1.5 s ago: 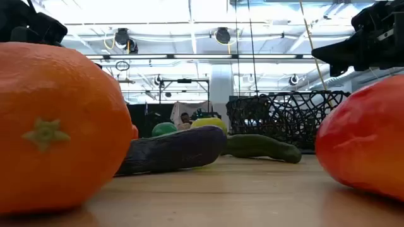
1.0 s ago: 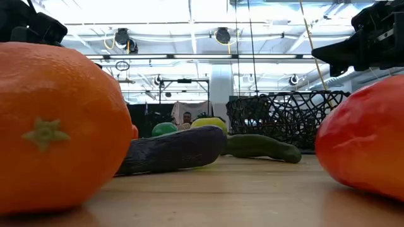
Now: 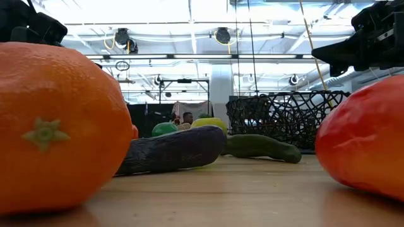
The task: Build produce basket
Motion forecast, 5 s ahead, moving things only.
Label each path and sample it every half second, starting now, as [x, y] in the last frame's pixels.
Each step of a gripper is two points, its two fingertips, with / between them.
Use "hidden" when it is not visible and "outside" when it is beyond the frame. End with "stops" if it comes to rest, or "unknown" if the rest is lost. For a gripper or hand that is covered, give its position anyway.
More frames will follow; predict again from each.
robot's left gripper: [101, 69]/[100, 68] [101, 69]/[100, 68] [101, 69]/[100, 68] [101, 69]/[100, 68] [101, 69]/[100, 68] [101, 69]/[100, 68] [101, 69]/[100, 68] [101, 69]/[100, 68] [102, 64]/[101, 63] [103, 64]/[102, 63] [99, 35]/[98, 34]
robot's right gripper: [314, 58]/[314, 58] [314, 58]/[314, 58] [314, 58]/[314, 58] [314, 58]/[314, 58] [314, 58]/[314, 58] [308, 38]/[308, 38] outside outside outside outside outside

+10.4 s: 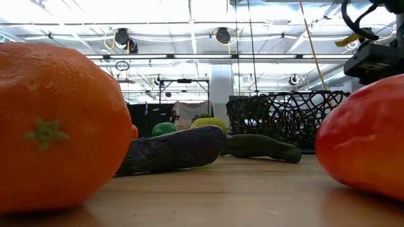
celery bunch: hidden hidden [357, 120] [355, 55] hidden hidden hidden hidden hidden [252, 2] [257, 22]
robot's right gripper: outside outside outside [359, 21]/[361, 23] outside outside outside outside outside outside [251, 7]/[252, 7]

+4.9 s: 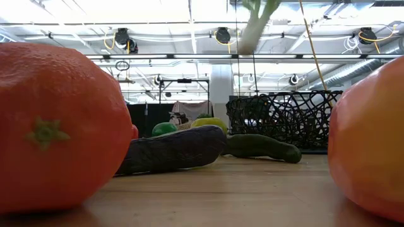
celery bunch: [258, 16] [257, 47] [259, 64] [261, 81] [264, 91] [266, 95] [263, 97] [259, 100] [252, 108] stops
robot's right gripper: outside [250, 33]/[251, 33] [253, 57]/[254, 57] [248, 66]/[248, 66] [254, 71]/[254, 71] [255, 77]/[256, 76] [249, 79]/[250, 78] [248, 79]/[251, 78] [248, 75]/[253, 73] [244, 48]/[250, 53] [256, 27]/[261, 33]

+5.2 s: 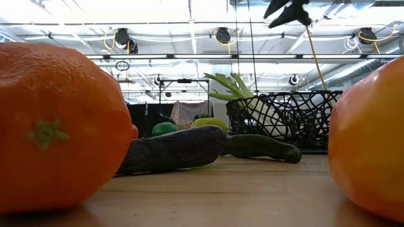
robot's left gripper: outside outside outside [49, 48]/[74, 29] [64, 100]/[81, 99] [64, 130]/[79, 134] [59, 155]/[71, 161] [53, 139]/[52, 140] [103, 30]/[99, 19] [125, 1]/outside [147, 6]/outside
robot's right gripper: [265, 18]/[270, 26] [284, 1]/[288, 14] outside/[293, 1] outside outside outside outside outside outside outside outside

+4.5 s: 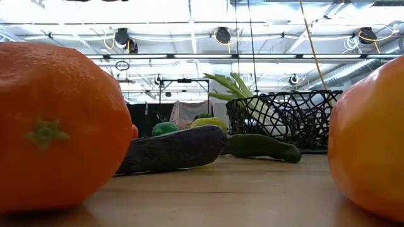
robot's left gripper: [125, 1]/outside [147, 6]/outside [158, 16]/[156, 7] [161, 7]/outside outside outside outside outside outside outside outside

